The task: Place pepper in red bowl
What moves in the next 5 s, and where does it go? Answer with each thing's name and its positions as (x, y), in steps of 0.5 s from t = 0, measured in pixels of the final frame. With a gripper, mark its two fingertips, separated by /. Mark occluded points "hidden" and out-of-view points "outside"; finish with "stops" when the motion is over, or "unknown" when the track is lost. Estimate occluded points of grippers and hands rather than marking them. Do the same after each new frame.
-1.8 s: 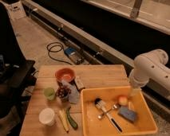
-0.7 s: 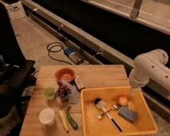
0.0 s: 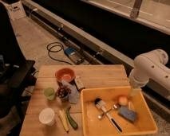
robot's right gripper: (132, 97)/(128, 81) (132, 96)/(127, 80) (122, 93)/(113, 77) (111, 97)/(98, 82) (109, 95)/(96, 81) (94, 92)/(78, 82) (83, 93)/(66, 86) (79, 95)/(62, 88) (74, 100)/(57, 94) (73, 103)/(57, 97) (74, 105)/(58, 99)

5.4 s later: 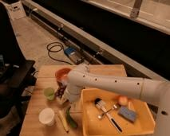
green pepper: (71, 119) (71, 119) (71, 119) (71, 119) (71, 119) (71, 120) (72, 121) (68, 122) (67, 111) (67, 97) (70, 86)
robot's right gripper: (75, 111)/(60, 104) (75, 116)/(61, 109) (75, 117)/(60, 109) (75, 118)/(61, 111) (76, 120)/(62, 112) (77, 121)/(64, 114) (74, 120)/(69, 117) (71, 117)/(70, 116) (69, 108)/(68, 107) (70, 93)/(70, 92) (75, 80)/(74, 79)

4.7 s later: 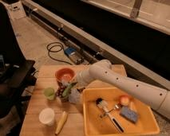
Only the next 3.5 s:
green pepper: (69, 89) (71, 83) (71, 80) (63, 71) (59, 72) (61, 73) (64, 74) (66, 75)
robot's right gripper: (72, 86)/(71, 85) (75, 80)/(74, 79) (75, 78)/(74, 77) (67, 68)/(66, 67) (63, 71)/(60, 66) (69, 73)/(64, 65) (72, 76)/(65, 65) (72, 75)/(65, 64)

